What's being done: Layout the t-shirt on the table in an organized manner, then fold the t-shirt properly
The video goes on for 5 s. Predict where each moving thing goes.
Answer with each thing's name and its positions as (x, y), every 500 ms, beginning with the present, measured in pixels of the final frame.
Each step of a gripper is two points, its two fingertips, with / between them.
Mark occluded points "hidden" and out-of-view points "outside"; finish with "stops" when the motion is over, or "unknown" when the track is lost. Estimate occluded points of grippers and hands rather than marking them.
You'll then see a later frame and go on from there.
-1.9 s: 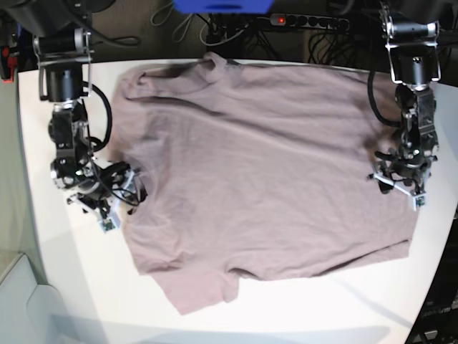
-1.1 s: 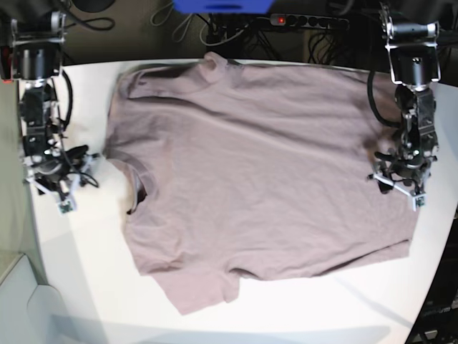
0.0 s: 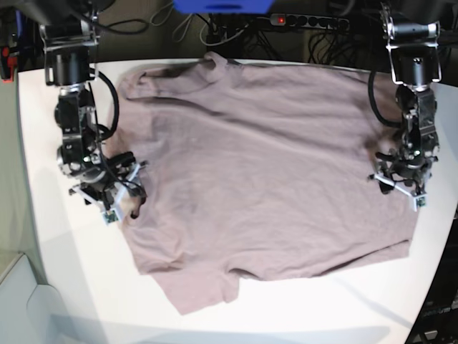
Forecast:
mauve t-shirt: (255, 176) (244, 174) (240, 174) (240, 174) (240, 174) (240, 181) (240, 197) stops
robot's left gripper: (402, 187)/(383, 192) (403, 187)/(383, 192) (405, 186)/(386, 192) (404, 198)/(384, 203) (402, 172)/(380, 176) (403, 152)/(384, 158) (412, 201)/(391, 209) (422, 134)/(399, 144) (414, 111)/(391, 120) (404, 118)/(393, 122) (403, 121)/(393, 125)
robot's right gripper: (136, 189)/(114, 196) (108, 187)/(87, 194) (86, 185)/(65, 191) (70, 207)/(48, 212) (114, 146)/(89, 154) (138, 140)/(115, 148) (106, 178)/(82, 188) (129, 122)/(104, 133) (129, 122)/(105, 133) (130, 107)/(106, 119) (134, 99)/(110, 109)

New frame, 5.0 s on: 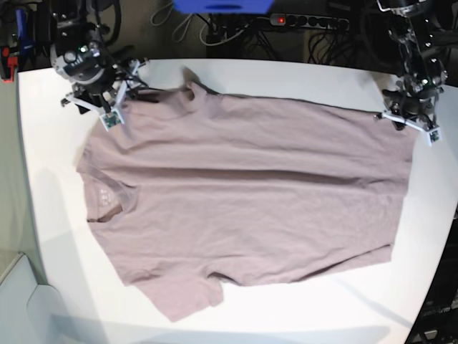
mauve t-shirt: (240, 194) (240, 193) (238, 191) (232, 206) (230, 231) (230, 255) (229, 273) (228, 290) (214, 261) (219, 255) (220, 239)
robot's left gripper: (403, 121)/(393, 125) (398, 124)/(397, 125) (399, 124)/(398, 124) (410, 154)/(409, 155) (431, 233)/(430, 234) (433, 343)/(432, 343) outside outside outside (380, 334)/(379, 334) (393, 317)/(366, 324)
robot's right gripper: (134, 99)/(110, 109) (126, 106)/(122, 107) (117, 101)/(116, 102) (92, 129)/(91, 130) (74, 196)/(73, 196) (38, 308)/(36, 309) outside outside outside outside (113, 307)/(89, 313)

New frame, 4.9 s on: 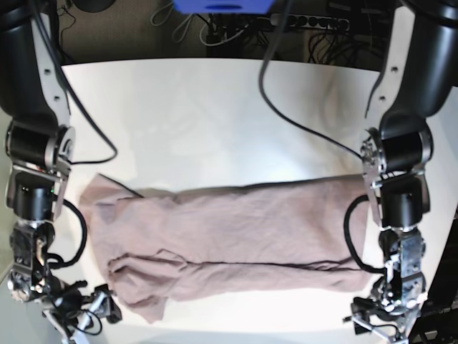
mauve t-shirt: (220, 239) (220, 239) (220, 239) (220, 239) (220, 239) (220, 239) (220, 239) (220, 239) (222, 231) (220, 225) (221, 219)
robot's left gripper: (388, 319)/(361, 326) (393, 234)/(367, 237) (389, 181)/(364, 186) (380, 178)/(355, 183) (370, 183)/(345, 189) (347, 193)/(346, 193) (350, 189)/(349, 189) (351, 185)/(350, 185) (353, 176)/(352, 176) (374, 200)/(373, 201) (368, 212)/(367, 212)
robot's right gripper: (117, 320)/(92, 325) (102, 231)/(77, 243) (88, 171)/(63, 180) (83, 154)/(57, 162) (83, 155)/(57, 163) (83, 164)/(58, 171) (102, 185)/(78, 191) (130, 185)/(106, 193) (112, 182)/(110, 183) (69, 196)/(67, 198) (69, 229)/(67, 230)

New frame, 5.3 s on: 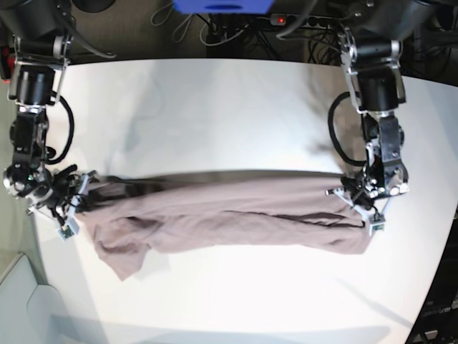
mauve t-shirt: (222, 215) (222, 216) (222, 217) (222, 217) (220, 216) (208, 205) (188, 184) (182, 181) (182, 181) (179, 181) (174, 181)
robot's left gripper: (356, 192)/(355, 193) (374, 217)/(363, 219) (389, 196)/(375, 200) (397, 176)/(383, 180) (413, 163)/(399, 168) (403, 164)/(390, 170) (407, 147)/(388, 155) (345, 147)/(321, 150) (342, 157)/(316, 162) (327, 161)/(326, 161) (323, 196)/(322, 196)
robot's right gripper: (85, 208)/(83, 209) (96, 214)/(72, 227) (122, 187)/(96, 198) (134, 195)/(109, 203) (112, 200)/(111, 201) (89, 143)/(87, 144) (69, 101)/(57, 110) (89, 87)/(65, 100) (89, 79)/(66, 93) stops

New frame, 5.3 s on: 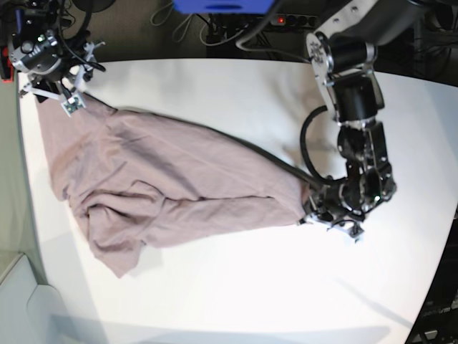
mauve t-shirt: (170, 181) (170, 181) (170, 181) (170, 181) (169, 181) (160, 185) (156, 187) (159, 188) (165, 189) stops
robot's left gripper: (310, 213)/(309, 214) (313, 211)/(293, 222) (334, 195)/(306, 207) (309, 201)/(288, 208) (298, 213)/(297, 213) (302, 253)/(301, 254) (274, 244)/(263, 248) (297, 256)/(284, 259) (358, 214)/(347, 218) (396, 257)/(383, 261) (286, 208)/(272, 211)
robot's right gripper: (88, 78)/(66, 92) (88, 79)/(65, 92) (86, 85)/(63, 99) (86, 91)/(63, 104) (86, 91)/(63, 104) (86, 91)/(63, 104) (85, 91)/(62, 105) (83, 92)/(60, 105) (82, 93)/(59, 106) (79, 93)/(57, 107) (82, 99)/(59, 113)

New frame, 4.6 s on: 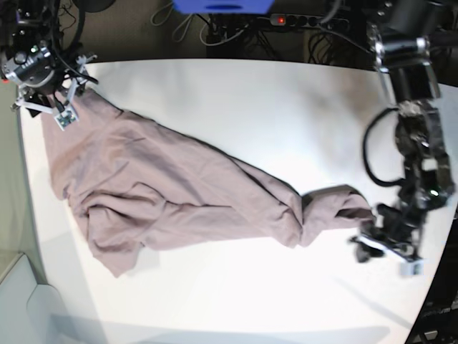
robot's left gripper: (364, 255)/(351, 258) (274, 197)/(261, 200) (271, 200)/(258, 203) (250, 235)/(237, 237) (219, 249)/(205, 250) (292, 212)/(279, 216) (338, 204)/(326, 209) (364, 228)/(351, 233) (309, 226)/(297, 232) (306, 236)/(294, 242) (291, 236)/(291, 237)
robot's right gripper: (81, 93)/(58, 106) (80, 97)/(57, 110) (80, 98)/(58, 111) (80, 101)/(57, 115) (80, 102)/(57, 116) (79, 106)/(56, 119) (80, 105)/(57, 119) (80, 105)/(57, 118) (80, 103)/(57, 116) (80, 103)/(57, 116) (76, 104)/(53, 118)

